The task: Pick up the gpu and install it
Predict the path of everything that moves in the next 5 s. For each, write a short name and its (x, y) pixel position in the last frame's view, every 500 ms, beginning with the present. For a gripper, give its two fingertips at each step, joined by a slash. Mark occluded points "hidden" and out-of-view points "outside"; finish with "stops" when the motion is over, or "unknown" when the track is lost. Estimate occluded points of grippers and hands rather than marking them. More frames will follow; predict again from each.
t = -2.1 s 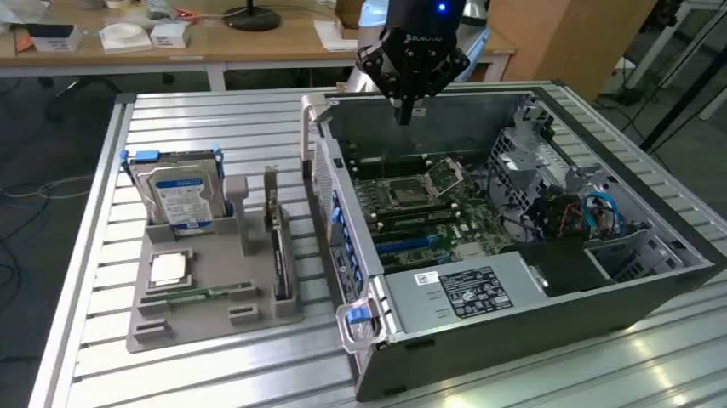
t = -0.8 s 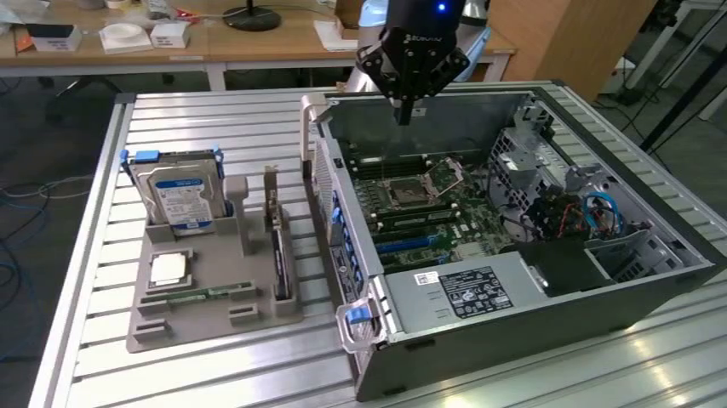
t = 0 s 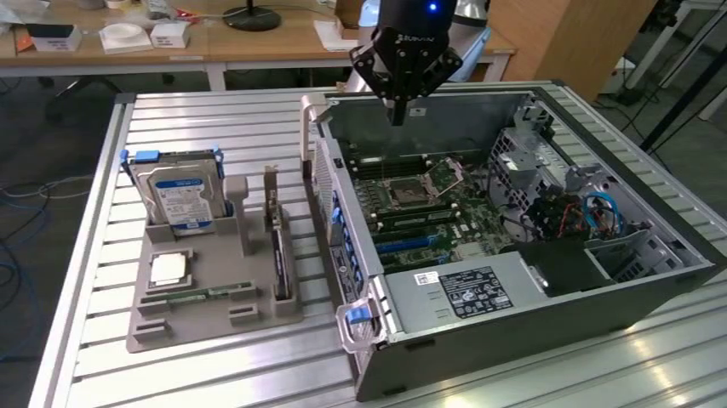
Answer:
gripper: (394, 122)/(393, 122) (391, 122)/(390, 122) (389, 122)/(388, 122) (386, 122)/(386, 122) (383, 123)/(383, 123) (380, 123)/(380, 123) (378, 123)/(377, 123) (376, 123)/(375, 123) (373, 124)/(373, 124) stops

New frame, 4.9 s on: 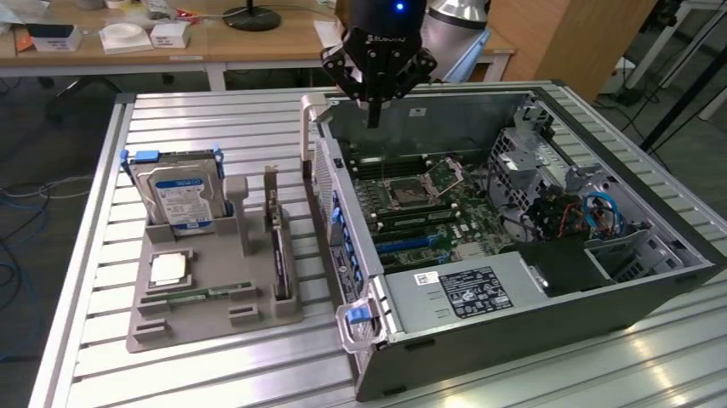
gripper: (370, 124)/(369, 124) (368, 124)/(367, 124) (365, 124)/(365, 124) (364, 125)/(363, 125) (362, 125)/(362, 125) (360, 125)/(360, 125) (358, 125)/(358, 125) (355, 126)/(355, 126) (351, 126)/(351, 126) (348, 126)/(347, 126) (344, 127)/(343, 127)

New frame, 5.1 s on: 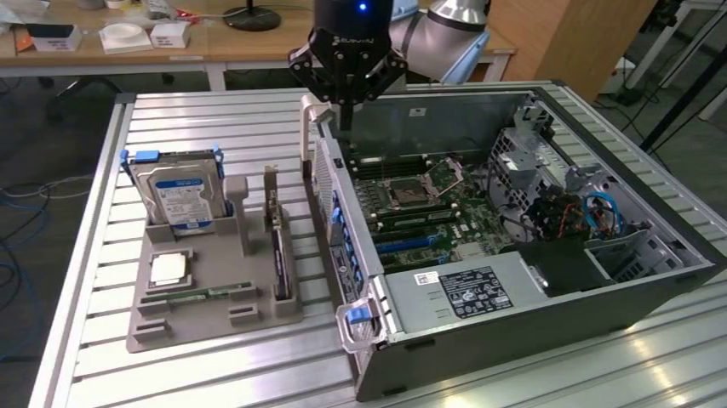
gripper: (343, 127)/(342, 127) (340, 127)/(339, 127) (337, 128)/(336, 128) (334, 128)/(334, 128) (332, 128)/(332, 128) (330, 128)/(329, 128) (327, 129)/(327, 129) (323, 129)/(323, 129) (318, 129)/(318, 129) (313, 130)/(312, 130) (307, 131)/(307, 131)

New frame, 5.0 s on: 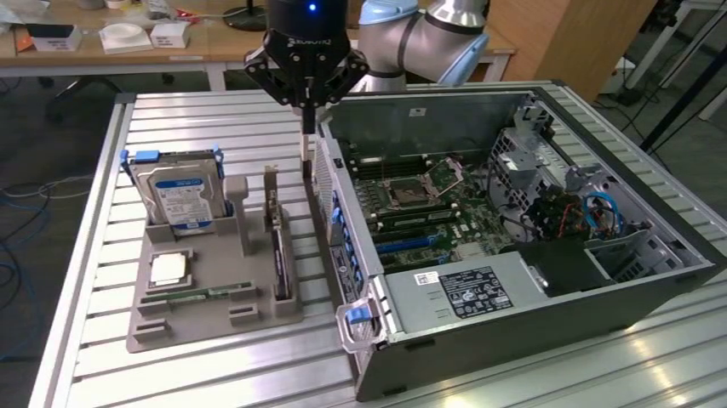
gripper: (307, 131)/(307, 131) (301, 131)/(301, 131) (296, 132)/(296, 132) (291, 132)/(291, 132) (286, 133)/(285, 133) (280, 134)/(279, 134) (273, 134)/(273, 134) stops

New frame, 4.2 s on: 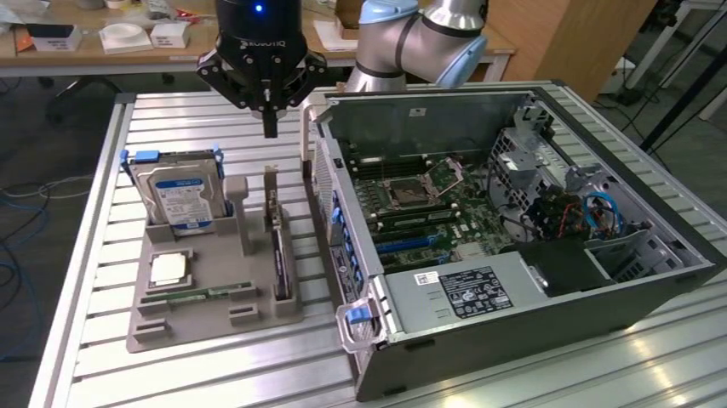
gripper: (270, 135)/(270, 135) (271, 135)/(270, 135) (277, 134)/(263, 135) (285, 133)/(255, 135) (289, 132)/(251, 134) (289, 133)/(251, 134) (289, 133)/(251, 134) (289, 135)/(251, 136) (290, 137)/(252, 139) (291, 141)/(252, 143) (292, 145)/(253, 147)

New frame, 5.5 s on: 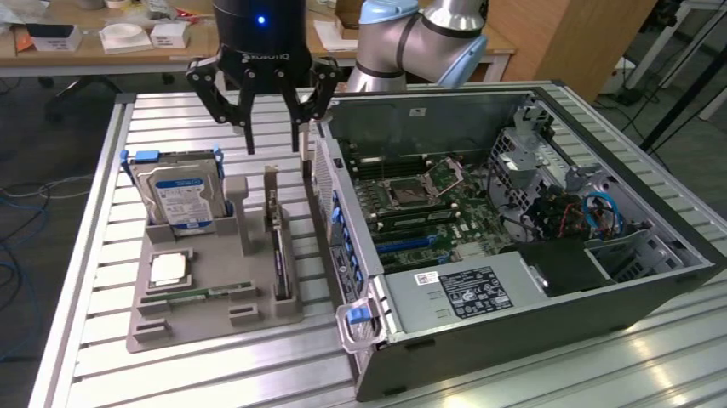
gripper: (293, 149)/(253, 151) (294, 153)/(254, 155) (294, 156)/(254, 158) (295, 158)/(254, 160) (295, 158)/(254, 161) (295, 160)/(255, 162) (295, 164)/(255, 167) (295, 170)/(256, 172) (295, 175)/(257, 177) (295, 180)/(257, 183) (296, 186)/(258, 189)

